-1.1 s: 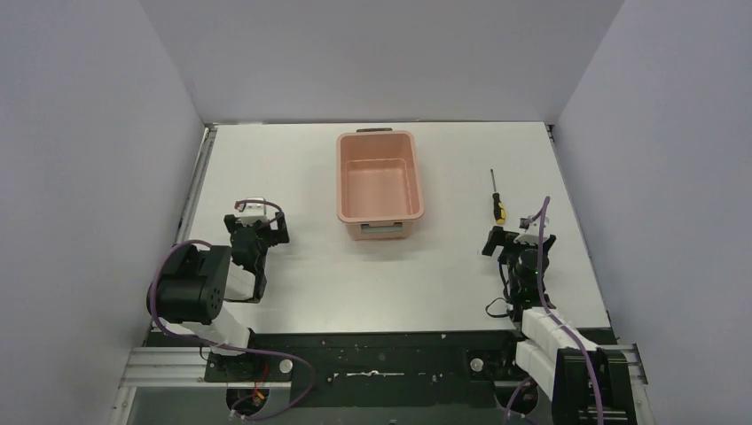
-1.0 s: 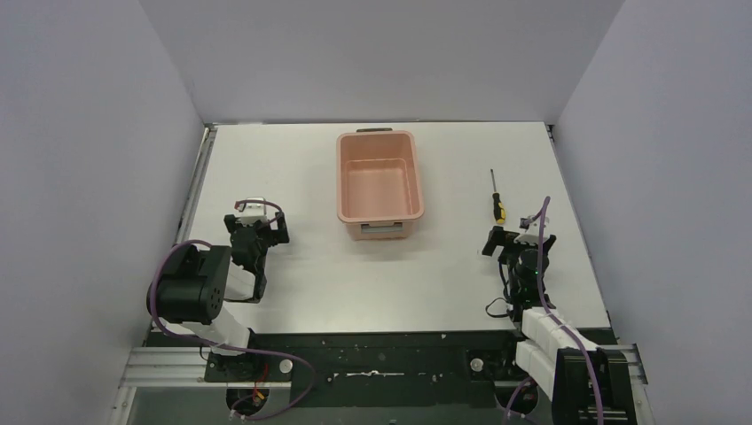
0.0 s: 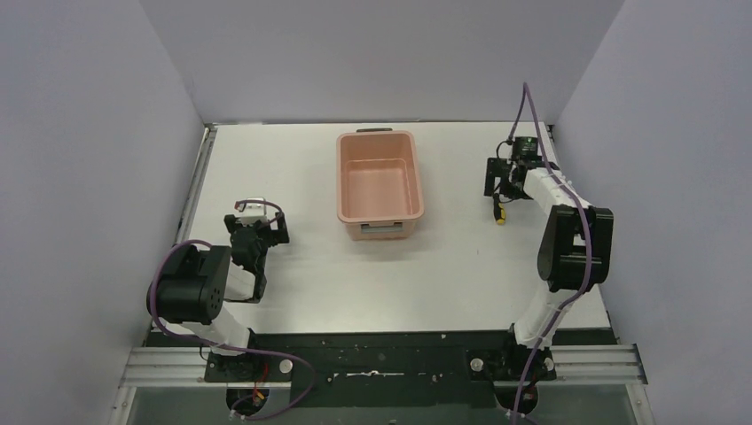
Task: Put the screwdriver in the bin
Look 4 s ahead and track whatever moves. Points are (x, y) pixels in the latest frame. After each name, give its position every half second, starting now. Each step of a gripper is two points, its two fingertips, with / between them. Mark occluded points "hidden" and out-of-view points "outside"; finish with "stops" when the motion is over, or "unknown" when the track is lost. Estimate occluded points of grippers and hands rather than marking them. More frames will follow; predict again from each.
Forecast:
screwdriver with black and yellow handle: (497, 198) (500, 189) (504, 178) (484, 154) (403, 151) (381, 189) hidden (380, 198) (380, 198)
right gripper: (488, 194)/(512, 196) (492, 195)/(512, 197) (499, 190)/(511, 191) (479, 167)/(490, 169) (398, 165)/(409, 164) (375, 202)/(387, 201) (370, 212)/(388, 211) (385, 195)/(417, 194) (468, 155)/(497, 160)

